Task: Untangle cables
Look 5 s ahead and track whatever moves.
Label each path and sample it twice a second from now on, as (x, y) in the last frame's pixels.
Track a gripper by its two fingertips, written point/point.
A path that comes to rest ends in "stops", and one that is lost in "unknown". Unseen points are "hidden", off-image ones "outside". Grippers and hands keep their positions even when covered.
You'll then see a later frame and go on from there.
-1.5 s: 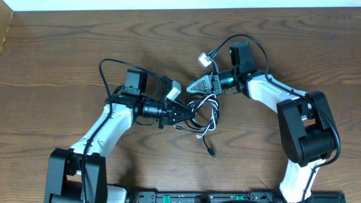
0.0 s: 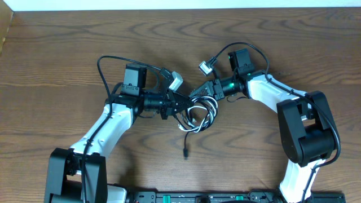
black cable: (197, 116) (193, 115) (188, 114) (194, 114) (199, 112) (201, 108) (199, 106) (196, 105) (194, 98) (193, 93) (192, 87)
white cable: (200, 114) (195, 114) (190, 114) (196, 113) (200, 110) (203, 106) (201, 102) (197, 100) (194, 92) (193, 87) (194, 83)
robot's left gripper: (193, 103)/(194, 103) (191, 101)/(192, 101) (186, 98)/(187, 99) (190, 102)/(191, 102) (194, 103)/(194, 104) (198, 96)/(198, 97) (193, 95)/(194, 95) (190, 91)/(191, 91) (188, 87)/(189, 87) (185, 81)/(185, 80) (188, 75)/(188, 74)
robot's right gripper: (189, 98)/(189, 98) (187, 102)/(187, 102) (185, 106)/(185, 106) (191, 101)/(196, 100) (211, 92)/(218, 93) (213, 91)/(213, 91) (197, 95)/(200, 96) (193, 90)/(197, 92) (192, 82)/(196, 85) (190, 75)/(194, 78) (186, 74)/(191, 78)

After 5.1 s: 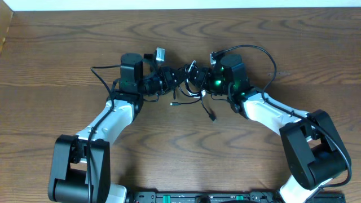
black cable: (192, 86) (193, 86) (197, 86) (203, 89) (205, 90) (205, 86) (205, 88) (205, 90) (197, 89) (199, 85) (200, 85)
white cable: (194, 82) (195, 81) (199, 82) (204, 85) (205, 86) (203, 81) (202, 83) (205, 85) (196, 85) (198, 82) (201, 81)
robot's left gripper: (188, 75)/(189, 75) (189, 75)/(190, 75) (194, 79)/(194, 79) (203, 84)/(204, 84) (207, 85)/(207, 85) (206, 85)/(206, 85) (206, 83)/(206, 84) (205, 85)/(205, 86) (185, 85)/(186, 85) (184, 90)/(185, 90) (186, 90)/(187, 91)
robot's right gripper: (186, 74)/(191, 78) (187, 72)/(190, 74) (188, 75)/(191, 76) (192, 77)/(195, 77) (190, 87)/(194, 84) (192, 86)/(196, 82) (191, 82)/(191, 81) (193, 82)/(193, 82) (193, 85)/(193, 85) (212, 70)/(212, 70) (219, 64)/(219, 64)

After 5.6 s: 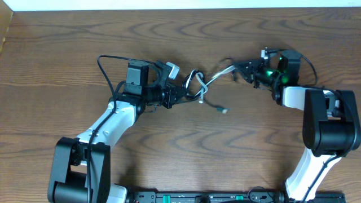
black cable: (202, 86) (201, 86) (201, 89) (203, 92) (203, 93) (204, 92) (206, 93) (207, 97) (206, 97) (204, 93) (201, 88)
white cable: (205, 81) (202, 89) (202, 95) (203, 100) (203, 101) (204, 100) (210, 96) (210, 103) (208, 105) (206, 99) (204, 92)
robot's left gripper: (187, 90)/(188, 91) (187, 90)/(188, 91) (192, 94)/(193, 94) (194, 95)/(194, 96) (194, 95)/(194, 96) (191, 93)/(191, 94) (194, 95)/(194, 95) (197, 99)/(198, 100) (197, 99)/(197, 100) (196, 96)/(196, 97) (197, 80)/(197, 80)
robot's right gripper: (235, 64)/(236, 66) (238, 73)/(240, 77) (230, 71)/(230, 71) (207, 94)/(207, 94) (212, 103)/(212, 103) (227, 105)/(227, 105) (240, 98)/(240, 98) (229, 86)/(234, 87) (217, 91)/(223, 92) (206, 98)/(211, 98) (206, 96)/(211, 97)

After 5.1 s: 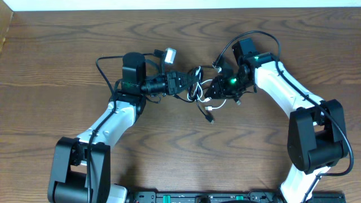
black cable: (201, 87) (199, 86) (200, 88) (200, 90) (200, 91) (200, 91) (199, 91) (199, 91) (197, 91) (191, 90) (185, 86)
white cable: (204, 90) (202, 89) (203, 93) (205, 96) (205, 96) (204, 97) (204, 97) (203, 97) (202, 98) (191, 96) (183, 88)
robot's left gripper: (196, 78)/(197, 78) (194, 75)/(195, 75) (197, 85)/(198, 85) (197, 91)/(197, 91) (197, 92)/(197, 93) (196, 92)/(196, 92) (196, 91)/(196, 92) (196, 91)/(196, 92) (196, 91)/(196, 92) (185, 81)/(185, 81) (173, 78)/(173, 78)
robot's right gripper: (206, 96)/(210, 96) (210, 92)/(215, 92) (210, 92)/(215, 92) (207, 93)/(213, 94) (208, 89)/(213, 89) (210, 88)/(216, 88) (205, 92)/(213, 93) (196, 101)/(203, 102) (194, 98)/(194, 98) (197, 89)/(209, 92) (190, 93)/(196, 97)

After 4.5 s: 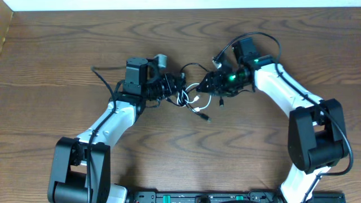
black cable: (191, 90) (185, 86) (182, 86) (181, 86) (181, 86) (180, 86) (180, 83) (180, 81) (183, 80) (185, 82) (192, 85)
white cable: (191, 96) (183, 88) (178, 87) (177, 86) (176, 86) (176, 85) (177, 83) (178, 82) (180, 82) (184, 83) (191, 85)
robot's left gripper: (185, 81)/(185, 81) (173, 78)/(173, 78) (169, 78)/(169, 77) (169, 78)/(169, 77) (170, 78)/(170, 77) (170, 78)/(170, 77) (170, 78)/(170, 77) (170, 78)/(170, 77) (171, 77)/(172, 77) (186, 79)/(187, 79) (189, 82)/(189, 83)
robot's right gripper: (197, 89)/(209, 92) (190, 93)/(196, 97) (177, 102)/(184, 109) (171, 99)/(179, 106) (170, 95)/(179, 103) (172, 94)/(180, 100) (179, 97)/(183, 100) (187, 97)/(187, 97) (197, 94)/(197, 94) (202, 89)/(202, 89) (200, 99)/(210, 99)

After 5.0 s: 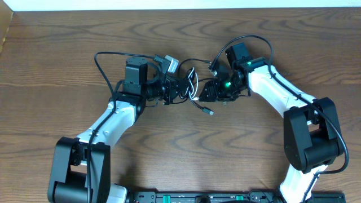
black cable: (192, 85) (187, 81) (183, 78) (182, 77) (181, 77) (180, 78) (183, 79) (186, 80) (191, 86) (194, 98) (193, 100)
white cable: (191, 85) (187, 81) (183, 77) (182, 76) (180, 76) (179, 76) (183, 76) (187, 76) (192, 84) (194, 99) (193, 99)
robot's left gripper: (189, 82)/(189, 83) (183, 75)/(184, 74) (182, 68)/(183, 68) (178, 67)/(179, 66) (175, 65)/(176, 64) (178, 67)/(179, 66) (180, 74)/(181, 73) (192, 84)/(193, 85) (195, 95)/(195, 95) (195, 104)/(196, 105) (194, 103)/(194, 103)
robot's right gripper: (200, 99)/(210, 99) (191, 99)/(197, 99) (176, 99)/(182, 102) (184, 94)/(187, 95) (179, 89)/(185, 95) (177, 93)/(180, 96) (185, 99)/(185, 99) (191, 101)/(191, 101) (208, 93)/(208, 93) (208, 98)/(208, 98) (202, 112)/(207, 109)

